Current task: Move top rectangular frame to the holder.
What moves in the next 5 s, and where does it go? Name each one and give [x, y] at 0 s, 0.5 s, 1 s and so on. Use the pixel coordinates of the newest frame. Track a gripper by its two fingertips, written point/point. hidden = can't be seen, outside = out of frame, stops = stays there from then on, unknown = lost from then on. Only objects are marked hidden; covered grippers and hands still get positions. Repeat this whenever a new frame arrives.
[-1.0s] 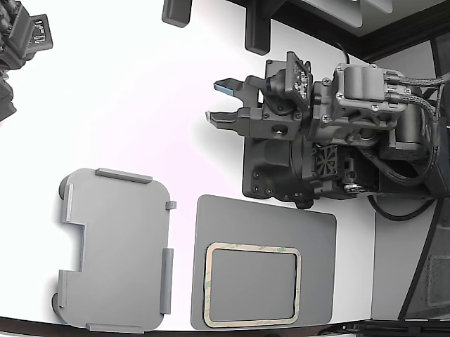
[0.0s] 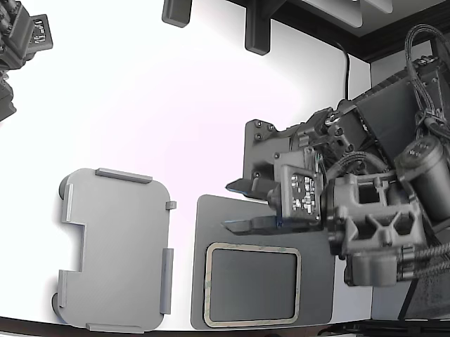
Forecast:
rectangular frame with tan adhesive backing: [252, 285] [252, 285] [252, 285] [252, 285] [252, 285] [251, 290] [249, 304] [202, 306] [149, 278] [125, 265] [119, 255]
right gripper: [226, 187]/[222, 225] [251, 229]/[244, 263] [250, 240]/[246, 271] [247, 238]/[243, 266] [245, 239]/[243, 259] [245, 247]/[243, 254] [244, 253]/[241, 260] [219, 253]/[217, 260] [181, 234]/[179, 241] [162, 230]/[160, 237] [159, 224]/[156, 231]

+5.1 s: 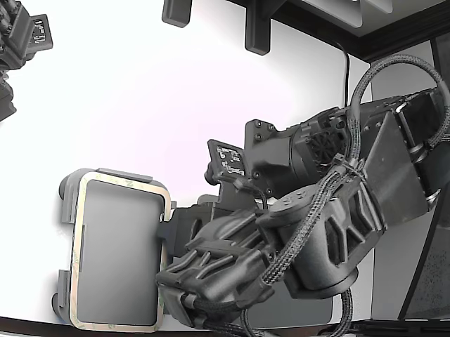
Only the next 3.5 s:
right gripper: [160, 223]/[157, 230] [161, 222]/[158, 228] [161, 220]/[158, 227] [161, 218]/[158, 226] [167, 199]/[157, 205] [176, 167]/[157, 171] [219, 67]/[205, 94] [225, 74]/[215, 105]

